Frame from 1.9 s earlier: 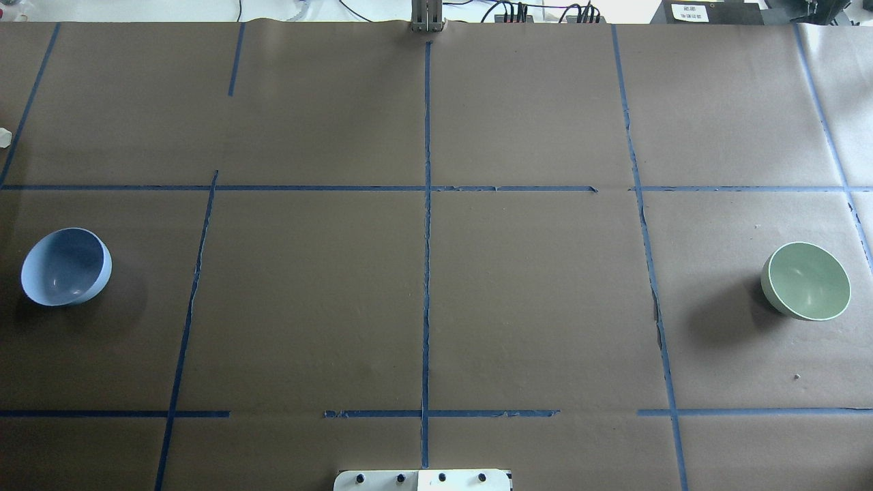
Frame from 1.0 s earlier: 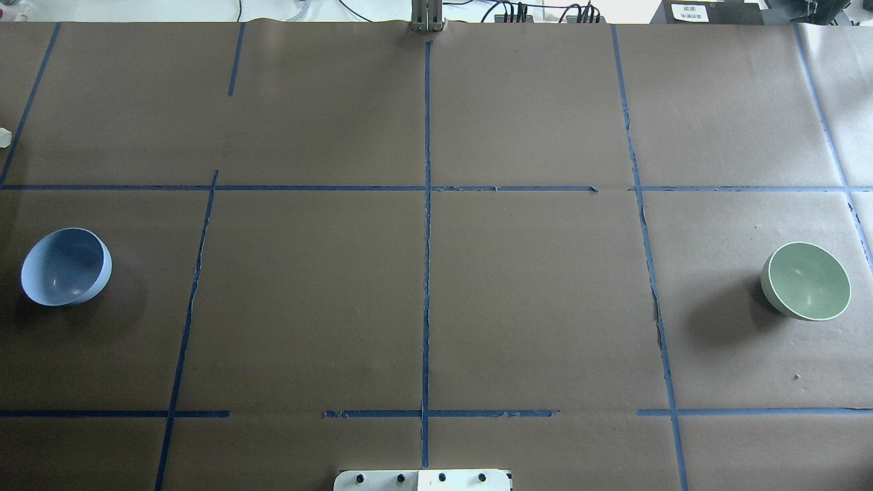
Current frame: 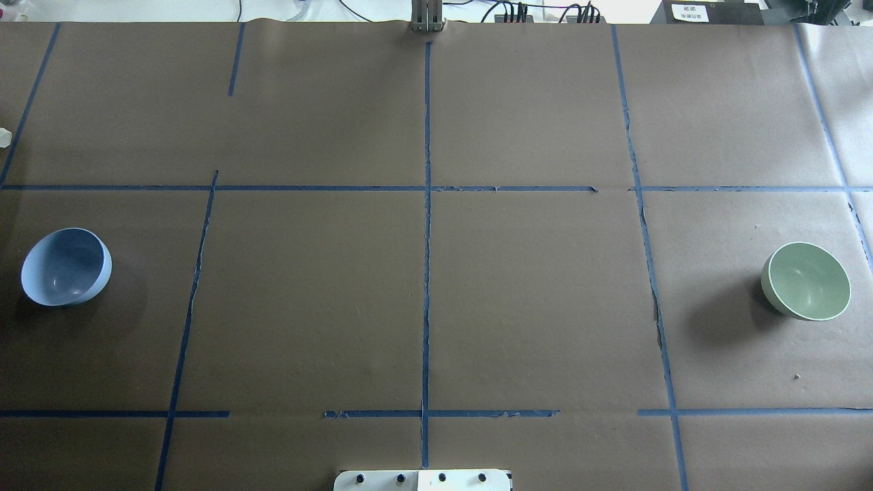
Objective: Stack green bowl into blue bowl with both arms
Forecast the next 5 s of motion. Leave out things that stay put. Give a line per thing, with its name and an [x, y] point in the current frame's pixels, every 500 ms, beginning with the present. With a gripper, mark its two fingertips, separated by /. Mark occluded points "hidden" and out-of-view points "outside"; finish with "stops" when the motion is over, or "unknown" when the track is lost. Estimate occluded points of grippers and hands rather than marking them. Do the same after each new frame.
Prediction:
blue bowl: [65, 267] [65, 267] [65, 267] [140, 231] [233, 227] [326, 244] [420, 262] [431, 265] stops
robot's left gripper: outside outside/[37, 254] [25, 278]/[61, 280] [103, 241]/[106, 241] [265, 243]/[267, 242] [376, 273]/[378, 272] [391, 277]/[394, 277] [393, 280]/[397, 280] [389, 285]/[407, 280] [369, 259]/[417, 243] [354, 233]/[402, 216]
robot's right gripper: outside outside outside outside outside outside outside outside outside outside [856, 275]/outside

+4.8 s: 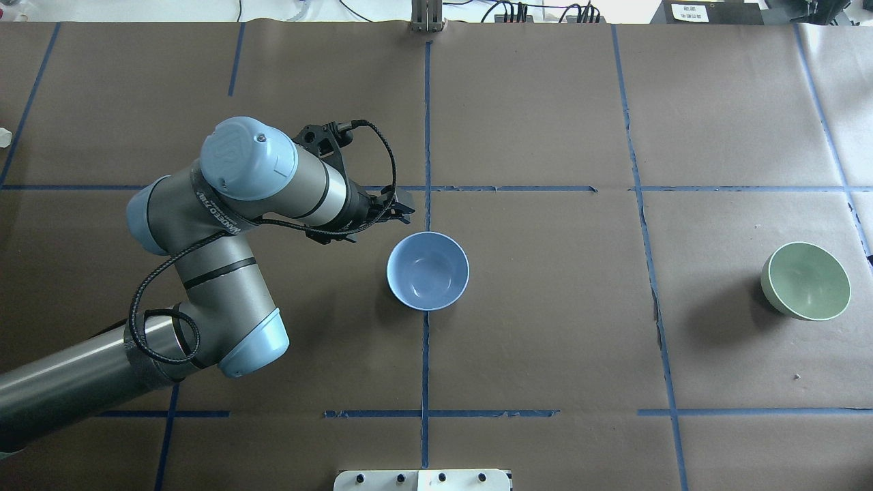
green bowl: [806, 281] [806, 281] [806, 281] [791, 276] [679, 255] [488, 229] [449, 247] [425, 258] [426, 256] [428, 261] [432, 263]
robot's left gripper: [356, 236]/[404, 218] [351, 233]/[399, 216] [351, 234]/[399, 216] [351, 227]/[401, 208] [334, 200]/[384, 179] [328, 192]/[378, 169] [328, 191]/[378, 168] [324, 194]/[374, 171] stops
robot's right gripper: [867, 265]/outside [837, 289]/[872, 281] [812, 287]/[839, 281] [804, 278]/[806, 277] [664, 235]/[666, 235] [491, 245]/[493, 245] [456, 269]/[458, 270] [455, 274]/[457, 274] [457, 270]/[459, 270] [444, 266]/[460, 272] [468, 228]/[514, 251]

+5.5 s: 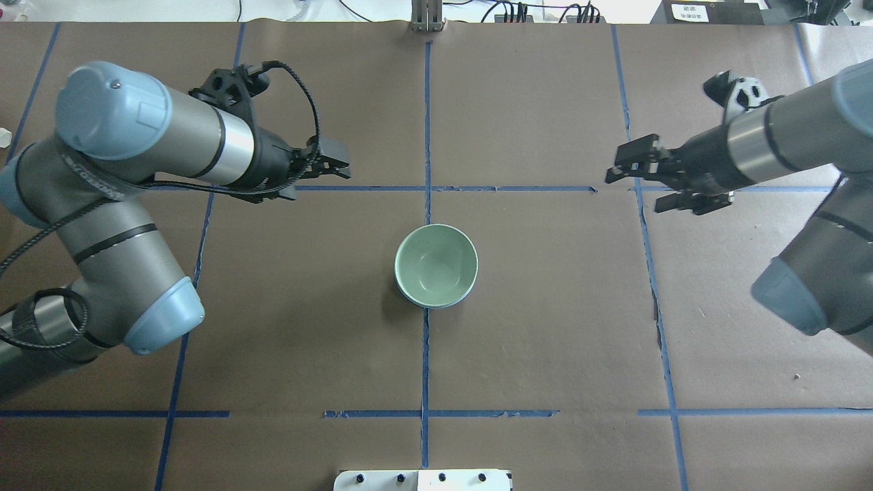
robot's left gripper: [296, 192]/[346, 172] [117, 170]/[167, 165] outside outside outside outside outside outside outside stops
robot's right gripper: [599, 181]/[643, 208] [783, 168]/[829, 179] outside outside outside outside outside stops

